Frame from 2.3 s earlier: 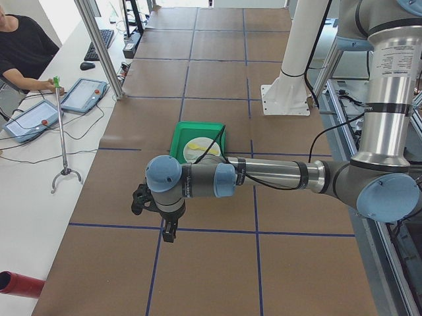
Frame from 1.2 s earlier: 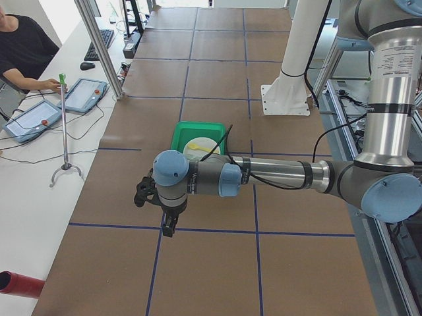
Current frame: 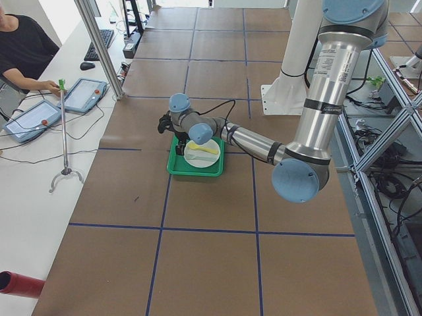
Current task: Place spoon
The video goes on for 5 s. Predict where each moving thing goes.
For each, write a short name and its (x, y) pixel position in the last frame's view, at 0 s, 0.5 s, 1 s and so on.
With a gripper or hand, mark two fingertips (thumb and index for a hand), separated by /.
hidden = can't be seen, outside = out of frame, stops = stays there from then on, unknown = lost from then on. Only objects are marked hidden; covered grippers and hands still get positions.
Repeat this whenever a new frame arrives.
yellow plastic spoon: (202, 149) (202, 149) (202, 149) (202, 149) (202, 149) (203, 148) (203, 146) (203, 144) (202, 139) (200, 133) (200, 133)
robot's left gripper: (182, 156)/(188, 141) (190, 150)/(196, 138) (195, 152)/(200, 142) (198, 153)/(203, 144) (199, 153)/(203, 146) (200, 152)/(203, 147) (201, 151)/(202, 149) (202, 146)/(203, 144) (201, 134)/(201, 132) stops

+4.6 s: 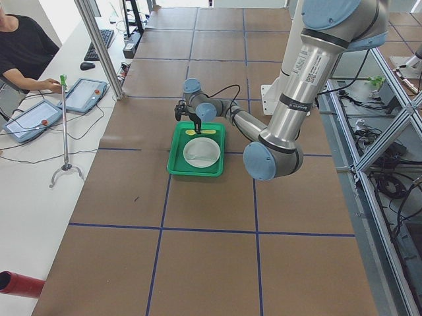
metal reacher tool with green handle: (65, 132) (62, 133) (59, 132) (56, 131) (59, 132) (61, 133) stops
human hand: (61, 83)/(63, 89) (56, 84)/(58, 90) (51, 84)/(53, 91) (46, 84)/(49, 90) (49, 84)/(52, 90) (50, 84)/(54, 90) stops
robot's left gripper: (199, 134)/(200, 132) (200, 135)/(200, 133) (200, 136)/(200, 133) (191, 134)/(191, 128) (168, 145)/(169, 138) (157, 200)/(161, 189) (159, 245)/(167, 219) (175, 250)/(180, 224) (173, 243)/(179, 216) (171, 238)/(178, 213) (171, 237)/(178, 212)

